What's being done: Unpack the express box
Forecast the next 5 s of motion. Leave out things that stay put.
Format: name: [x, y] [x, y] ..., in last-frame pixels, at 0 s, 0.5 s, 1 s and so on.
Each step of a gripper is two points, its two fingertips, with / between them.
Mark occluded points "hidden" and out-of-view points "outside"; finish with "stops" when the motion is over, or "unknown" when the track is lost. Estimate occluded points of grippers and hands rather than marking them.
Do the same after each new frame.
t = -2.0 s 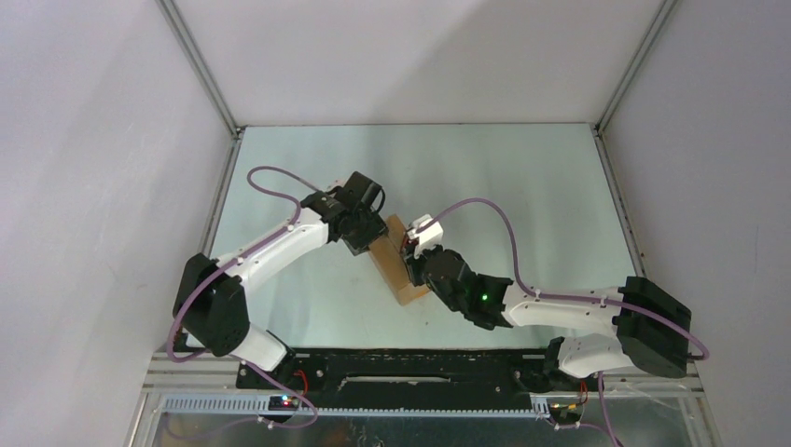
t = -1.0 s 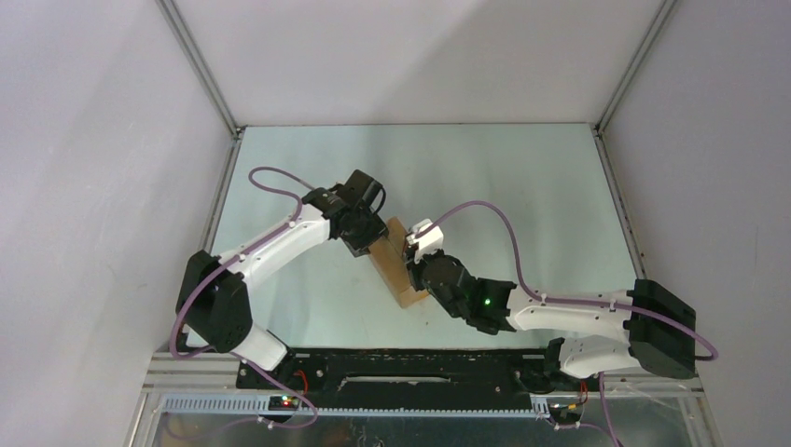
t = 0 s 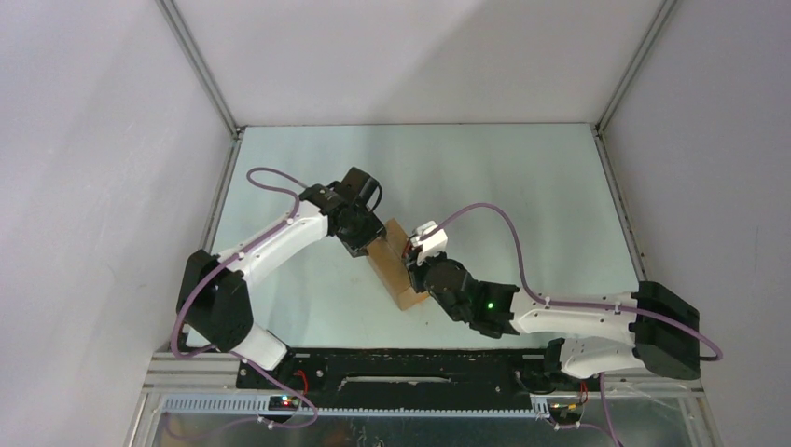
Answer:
brown cardboard box: [398, 264] [394, 264] [391, 263] [387, 262] [383, 260] [368, 247] [358, 239] stops
red and black utility knife: [412, 254] [410, 254] [412, 254] [412, 254] [411, 254] [412, 257] [418, 262] [431, 247] [436, 242] [440, 241] [446, 237]
robot's left gripper: [367, 250]/[381, 239] [363, 251]/[376, 239] [359, 249]/[373, 237] [356, 250]/[370, 238] [350, 249]/[363, 236] [337, 240]/[349, 227] [325, 232]/[337, 219] [342, 209]/[369, 195] [393, 221]/[407, 230] [405, 238]/[409, 254] [410, 255]/[412, 267]
robot's right gripper: [405, 257]/[411, 254] [403, 260]/[409, 257] [403, 260]/[409, 257] [405, 262]/[410, 260] [400, 263]/[406, 260] [413, 273]/[418, 270] [420, 281]/[425, 278] [425, 264]/[429, 262] [426, 262]/[429, 259] stops

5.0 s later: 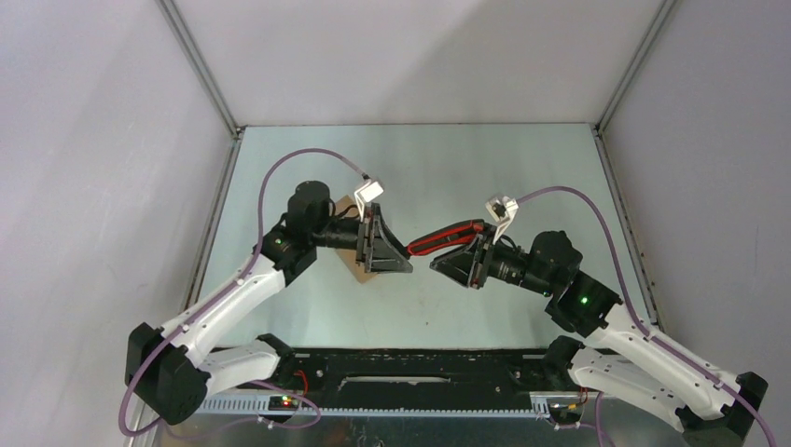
red and black utility knife: [446, 237] [448, 234] [454, 225] [454, 219] [451, 215] [442, 212] [395, 208] [386, 209] [387, 207] [386, 208] [381, 215]
robot's left gripper: [411, 256]/[413, 268] [415, 257]/[415, 264] [423, 255]/[423, 255] [429, 248]/[429, 248] [432, 248]/[432, 248] [368, 229]/[390, 221] [303, 246]/[329, 222] [310, 241]/[335, 217] [319, 243]/[345, 220] [328, 236]/[343, 222] [329, 239]/[343, 226]
robot's right gripper: [431, 261]/[433, 259] [432, 260]/[434, 258] [425, 257]/[442, 241] [430, 218]/[438, 213] [424, 216]/[428, 215] [416, 210]/[422, 209] [374, 207]/[380, 203] [366, 208]/[373, 204] [367, 207]/[374, 204] [366, 210]/[373, 206] [362, 217]/[368, 214]

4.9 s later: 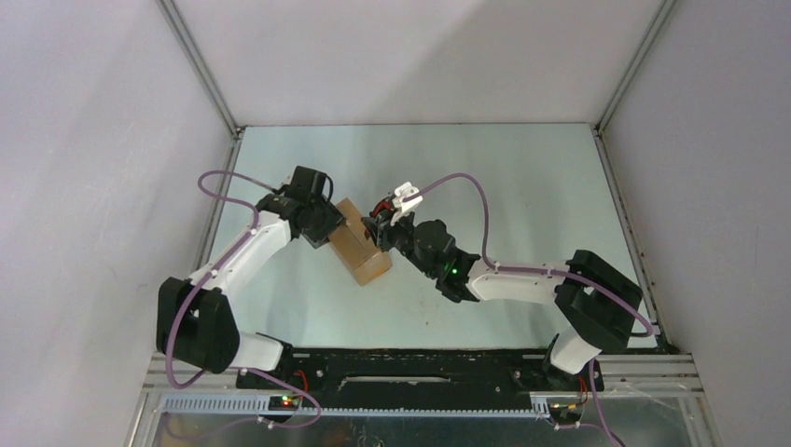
red and black utility knife: [382, 214] [376, 221] [373, 225] [374, 227] [374, 230] [379, 235] [385, 240] [390, 244] [391, 244] [401, 242] [413, 238]
robot's right gripper: [363, 216]/[369, 213] [358, 224]/[364, 221] [357, 227]/[363, 224] [356, 231]/[362, 227] [359, 234]/[366, 230] [365, 240]/[372, 236] [372, 246]/[378, 242] [378, 251]/[384, 248] [380, 254]/[386, 251] [383, 256]/[388, 253] [402, 268]/[406, 265]

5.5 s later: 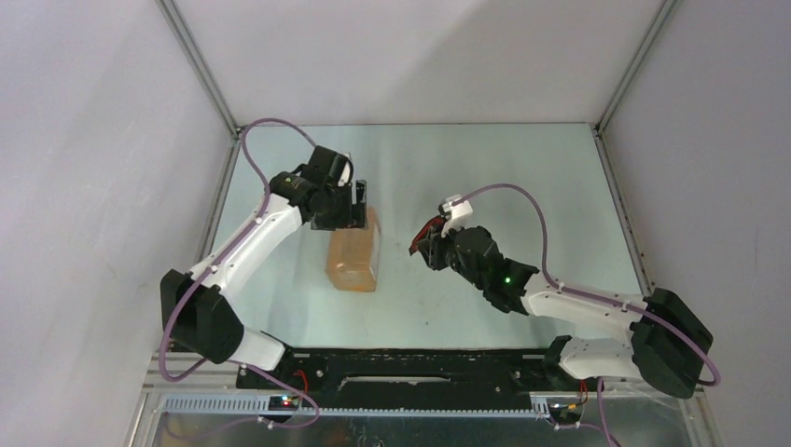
brown cardboard box: [353, 249] [358, 248] [362, 247] [367, 246] [369, 246] [370, 250] [371, 257] stops
red and black utility knife: [426, 233] [413, 243] [400, 253] [387, 263] [419, 225] [431, 207] [404, 227] [410, 232] [399, 242] [386, 252] [378, 245]
robot's left gripper: [337, 228]/[366, 227] [304, 213]/[328, 200] [314, 228]/[329, 218] [360, 218]/[386, 213] [334, 206]/[366, 197] [338, 262]/[367, 243] [336, 259]/[363, 236] [331, 263]/[357, 241] [341, 263]/[364, 245] stops
robot's right gripper: [418, 242]/[423, 240] [413, 248]/[418, 245] [390, 248]/[395, 245] [380, 275]/[386, 271] [433, 236]/[439, 234] [424, 205]/[429, 203] [390, 228]/[395, 223] [406, 237]/[412, 234] [392, 249]/[397, 245] [381, 261]/[387, 258] [374, 255]/[380, 252]

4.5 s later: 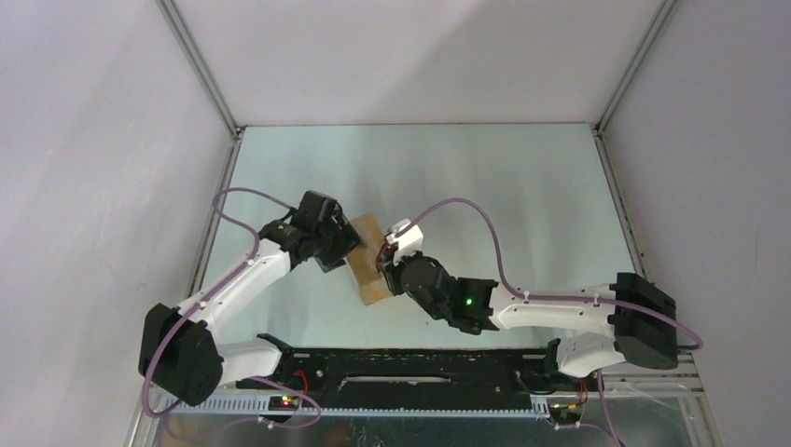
robot's left gripper: [345, 261]/[364, 245] [344, 261]/[363, 245] [344, 261]/[364, 245] [345, 261]/[364, 245] [345, 262]/[364, 245] [346, 265]/[364, 248] [348, 267]/[364, 249] [346, 267]/[364, 247] [338, 269]/[363, 247] [334, 272]/[363, 251] [337, 251]/[370, 234]
robot's right gripper: [381, 261]/[386, 258] [374, 255]/[380, 252] [372, 251]/[378, 248] [373, 250]/[379, 247] [373, 257]/[379, 254] [380, 267]/[386, 264] [382, 272]/[387, 269] [382, 274]/[388, 271] [378, 278]/[384, 275] stops

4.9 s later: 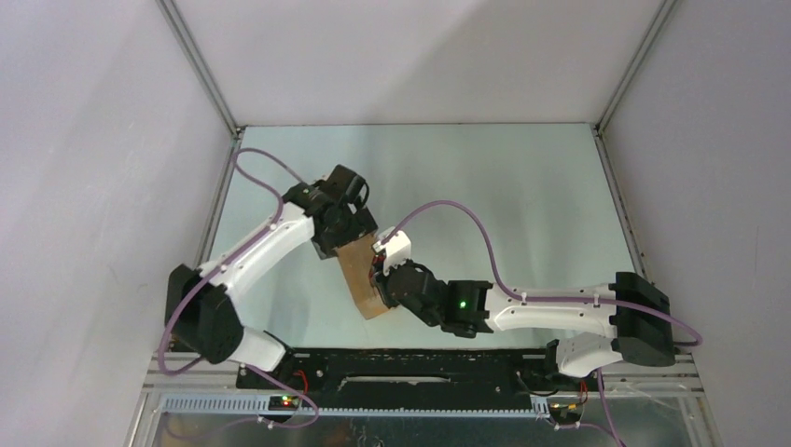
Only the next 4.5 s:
brown cardboard box: [367, 273] [366, 274] [367, 274] [366, 273] [366, 272] [366, 270] [369, 268] [379, 263] [392, 255] [392, 253]
red and black utility knife: [377, 264] [376, 264] [376, 264] [375, 264] [375, 264] [376, 260] [381, 258] [390, 251] [401, 241] [402, 241]
robot's left gripper: [337, 252]/[369, 235] [329, 253]/[364, 240] [339, 252]/[373, 239] [325, 261]/[359, 248] [335, 296]/[368, 296] [346, 295]/[381, 302] [354, 290]/[386, 300] [364, 283]/[396, 293] [380, 273]/[410, 284] [379, 271]/[409, 277]
robot's right gripper: [374, 278]/[379, 274] [372, 279]/[378, 275] [372, 279]/[377, 275] [371, 279]/[376, 275] [372, 276]/[378, 273] [373, 276]/[378, 272] [376, 274]/[381, 270] [386, 267]/[391, 264] [398, 258]/[404, 254] [399, 258]/[405, 255]

